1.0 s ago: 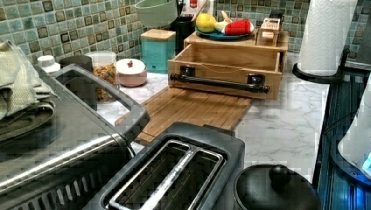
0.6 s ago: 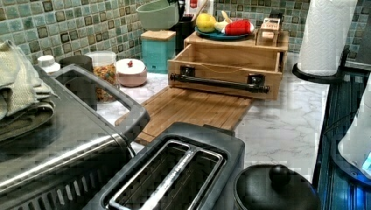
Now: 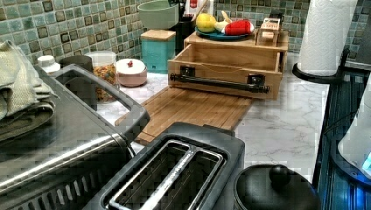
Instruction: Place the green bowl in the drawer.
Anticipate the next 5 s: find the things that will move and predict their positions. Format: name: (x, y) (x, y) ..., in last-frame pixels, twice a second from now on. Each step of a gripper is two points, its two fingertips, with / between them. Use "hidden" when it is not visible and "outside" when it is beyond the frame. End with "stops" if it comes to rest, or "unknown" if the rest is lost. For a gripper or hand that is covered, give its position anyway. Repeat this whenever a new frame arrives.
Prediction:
green bowl: (158, 15) (191, 22) (209, 28) (210, 34) (211, 41) (217, 55) (224, 69) stops
black robot gripper: (173, 8)/(177, 9) (207, 19)/(211, 20) (222, 26)/(226, 27) (223, 32)/(227, 33) (224, 39)/(228, 40) (230, 54)/(234, 54) (237, 68)/(241, 68) (237, 68)/(241, 68) (235, 67)/(247, 69) (230, 67)/(258, 70) (230, 66)/(257, 69)

